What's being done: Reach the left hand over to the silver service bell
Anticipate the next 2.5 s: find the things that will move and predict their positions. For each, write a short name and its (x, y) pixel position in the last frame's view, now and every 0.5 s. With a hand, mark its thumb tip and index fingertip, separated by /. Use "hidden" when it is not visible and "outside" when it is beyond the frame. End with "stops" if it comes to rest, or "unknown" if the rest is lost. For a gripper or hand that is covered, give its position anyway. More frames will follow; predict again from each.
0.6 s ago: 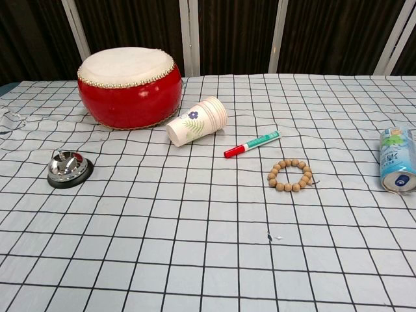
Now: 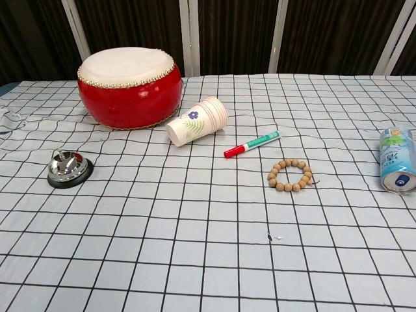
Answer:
five-fingered robot hand: outside outside (31, 143)/(67, 122) (66, 154)/(95, 137) (67, 165)/(103, 150) (65, 140)/(98, 116)

